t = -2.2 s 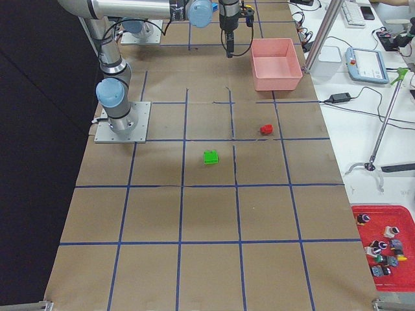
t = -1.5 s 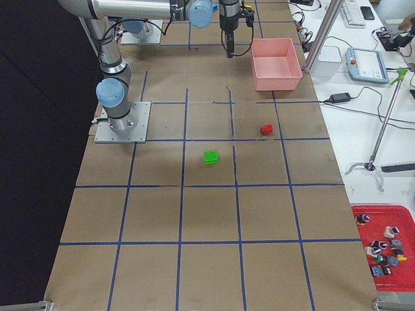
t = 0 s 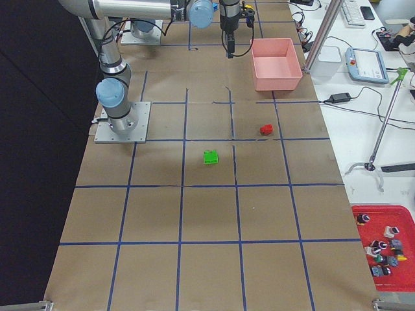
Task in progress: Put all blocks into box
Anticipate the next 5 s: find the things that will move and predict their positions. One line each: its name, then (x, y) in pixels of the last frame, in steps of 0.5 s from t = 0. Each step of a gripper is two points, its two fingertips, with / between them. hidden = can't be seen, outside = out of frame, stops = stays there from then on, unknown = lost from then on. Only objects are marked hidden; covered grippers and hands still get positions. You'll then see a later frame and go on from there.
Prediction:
robot's left gripper: outside outside outside outside outside outside (206, 3)/(215, 7) (207, 7)/(216, 11) stops
robot's right gripper: (229, 45)/(231, 58) (233, 50)/(234, 63) (235, 70)/(237, 84) (223, 88)/(228, 102) (221, 112)/(226, 126) (217, 130)/(220, 146) (217, 139)/(220, 155) (211, 146)/(213, 162) (210, 148)/(212, 164) (209, 149)/(211, 165) (209, 153)/(211, 164)

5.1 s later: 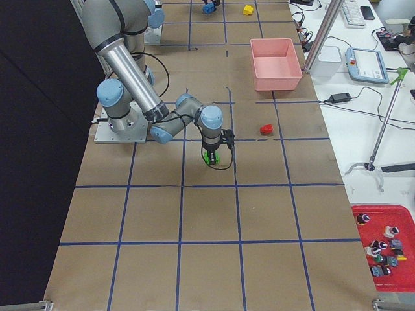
green block: (211, 157) (225, 144) (238, 113) (251, 73) (261, 48) (266, 59) (269, 67) stops
blue block: (209, 8) (211, 6) hidden hidden hidden hidden hidden hidden hidden hidden (266, 58)
robot's left gripper: (209, 9)/(216, 12) (211, 9)/(217, 11) (214, 0)/(220, 2) outside outside outside/(241, 2) (247, 8)/(247, 13) (265, 23)/(265, 27) (273, 47)/(273, 52) (276, 44)/(276, 52) (274, 19)/(275, 26)
robot's right gripper: (210, 153)/(211, 164) (222, 145)/(225, 156) (237, 115)/(241, 125) (247, 63)/(254, 71) (260, 40)/(267, 46) (268, 34)/(277, 41) (273, 37)/(284, 45) (269, 57)/(278, 68) (271, 91)/(276, 105) (266, 117)/(269, 131) (263, 123)/(266, 136)

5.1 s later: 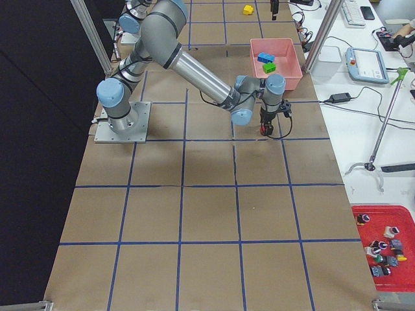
red block: (267, 130) (270, 126) (276, 113) (278, 75) (269, 40) (273, 39) (276, 47) (272, 57) stops
robot's left gripper: (273, 13)/(274, 21) outside outside outside outside outside (256, 8)/(245, 6) (256, 12)/(244, 10) (253, 14)/(241, 12) stops
robot's right gripper: (263, 123)/(266, 136) (264, 127)/(265, 133) (275, 119)/(277, 124) (277, 74)/(279, 78) (265, 39)/(268, 43) (270, 40)/(273, 43) (274, 44)/(278, 49) (273, 42)/(280, 50) (255, 33)/(262, 41) (235, 29)/(240, 35) (229, 46)/(232, 55)

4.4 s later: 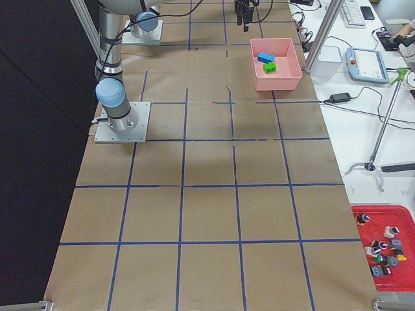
yellow block: hidden hidden hidden hidden (248, 5) (250, 4) (252, 3) (255, 1) (260, 19) (265, 38) (269, 48)
robot's left gripper: (253, 13)/(242, 12) (252, 14)/(243, 13) (252, 12)/(247, 11) (252, 7)/(251, 7) (252, 6)/(251, 6) outside outside outside (265, 16)/(265, 16) (270, 40)/(270, 40) (274, 41)/(274, 44)
robot's right gripper: (239, 27)/(245, 33) (229, 44)/(232, 52) (229, 47)/(231, 56) (228, 44)/(230, 53) (228, 44)/(229, 53) (224, 42)/(225, 52) (213, 44)/(213, 56) stops

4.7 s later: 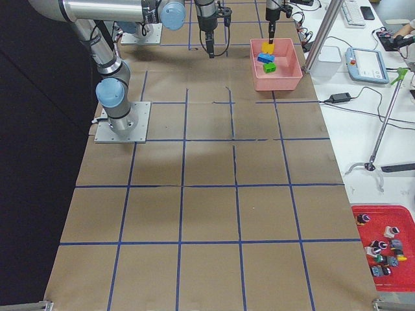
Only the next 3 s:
robot's left gripper: (272, 44)/(272, 45) (276, 35)/(276, 40) (268, 11)/(270, 17) outside/(246, 4) outside stops

